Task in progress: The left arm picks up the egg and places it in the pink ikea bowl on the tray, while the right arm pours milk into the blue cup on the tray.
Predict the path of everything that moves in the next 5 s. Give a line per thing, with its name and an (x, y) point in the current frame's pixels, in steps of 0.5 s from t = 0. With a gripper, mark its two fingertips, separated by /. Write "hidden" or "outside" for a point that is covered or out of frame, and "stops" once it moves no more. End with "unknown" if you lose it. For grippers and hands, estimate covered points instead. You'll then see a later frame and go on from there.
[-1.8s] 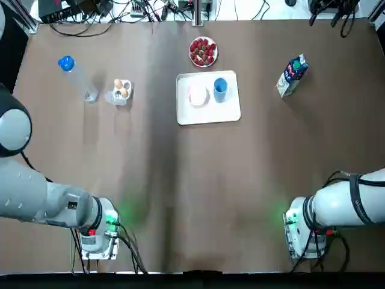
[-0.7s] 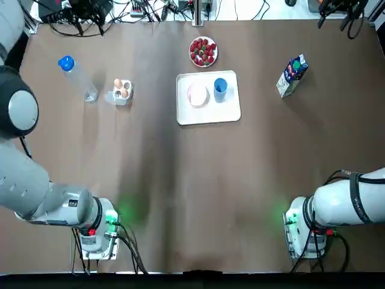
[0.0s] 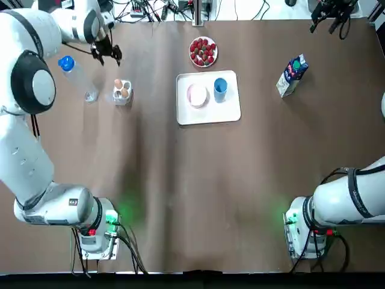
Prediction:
brown egg: (119, 84) (119, 84) (119, 84) (119, 84) (119, 84) (119, 84) (119, 84) (119, 82) (115, 73) (138, 72) (165, 72)
left gripper: (103, 65)/(119, 65) (108, 80)/(123, 80) (111, 84)/(123, 83) (112, 84)/(123, 83) (113, 84)/(123, 84) (114, 84)/(123, 84) (114, 84)/(123, 84) (114, 82)/(123, 81) (111, 73)/(119, 73) (134, 73)/(142, 71) (161, 73)/(170, 70)
right gripper: (312, 32)/(331, 33) (311, 35)/(323, 35) (315, 37)/(317, 39) (311, 43)/(314, 51) (306, 49)/(310, 63) (301, 54)/(306, 74) (296, 60)/(302, 80) (297, 62)/(301, 83) (297, 65)/(301, 86) (296, 67)/(299, 88) (294, 69)/(298, 90)

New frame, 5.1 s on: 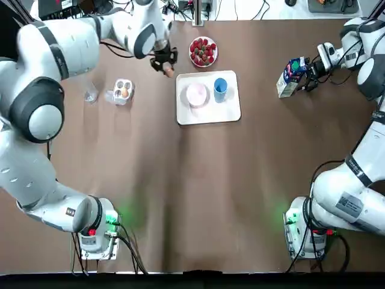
brown egg: (169, 72) (184, 77) (190, 80) (193, 85) (194, 92) (195, 98) (196, 102) stops
blue and white milk carton: (291, 77) (291, 77) (291, 77) (291, 76) (297, 62) (297, 49) (288, 42) (272, 44) (258, 47) (251, 54) (245, 58)
left gripper: (164, 73)/(173, 70) (180, 79)/(189, 75) (186, 82)/(195, 78) (189, 86)/(198, 82) (187, 87)/(200, 80) (170, 72)/(186, 64) (138, 46)/(156, 41) (106, 33)/(125, 29) (83, 24)/(102, 21) (82, 26)/(103, 23) (82, 26)/(103, 24)
right gripper: (294, 69)/(298, 90) (292, 70)/(296, 90) (291, 71)/(295, 90) (291, 73)/(293, 85) (297, 59)/(299, 72) (298, 46)/(301, 57) (290, 38)/(293, 49) (275, 40)/(278, 49) (263, 43)/(265, 52) (257, 48)/(258, 58) (252, 52)/(252, 61)

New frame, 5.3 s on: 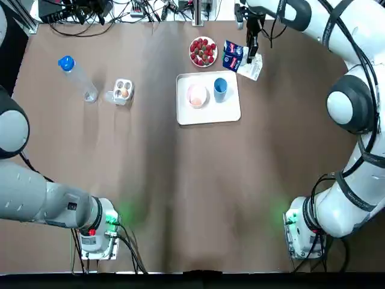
blue and white milk carton: (242, 60) (242, 61) (242, 61) (242, 62) (242, 63) (244, 60) (249, 55) (256, 49) (281, 37) (293, 50) (297, 58)
right gripper: (249, 54)/(249, 63) (249, 55)/(249, 64) (249, 55)/(249, 64) (249, 55)/(249, 64) (249, 56)/(248, 65) (251, 54)/(251, 63) (256, 49)/(256, 58) (261, 44)/(263, 53) (285, 33)/(288, 42) (295, 46)/(298, 57) (298, 55)/(301, 66)

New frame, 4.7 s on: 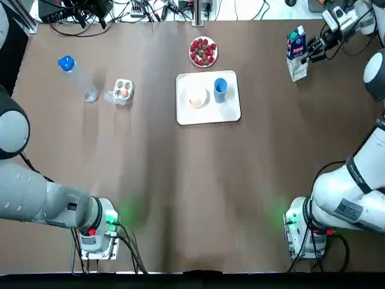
blue and white milk carton: (297, 54) (297, 60) (298, 66) (299, 71) (298, 73) (298, 74) (299, 76) (299, 78) stops
right gripper: (298, 51)/(302, 62) (298, 57)/(301, 69) (298, 63)/(300, 75) (298, 68)/(301, 80) (298, 69)/(300, 82) (298, 71)/(300, 84) (301, 71)/(303, 86) (304, 71)/(306, 87) (309, 71)/(310, 87) (315, 71)/(319, 85) (318, 64)/(323, 75)

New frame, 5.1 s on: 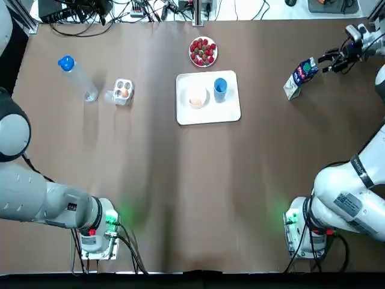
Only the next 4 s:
right gripper: (318, 61)/(323, 71) (320, 46)/(324, 52) (316, 31)/(319, 35) (311, 21)/(318, 22) (302, 11)/(314, 12) (301, 6)/(319, 7) (299, 17)/(320, 18) (297, 25)/(318, 26) (301, 20)/(323, 23)

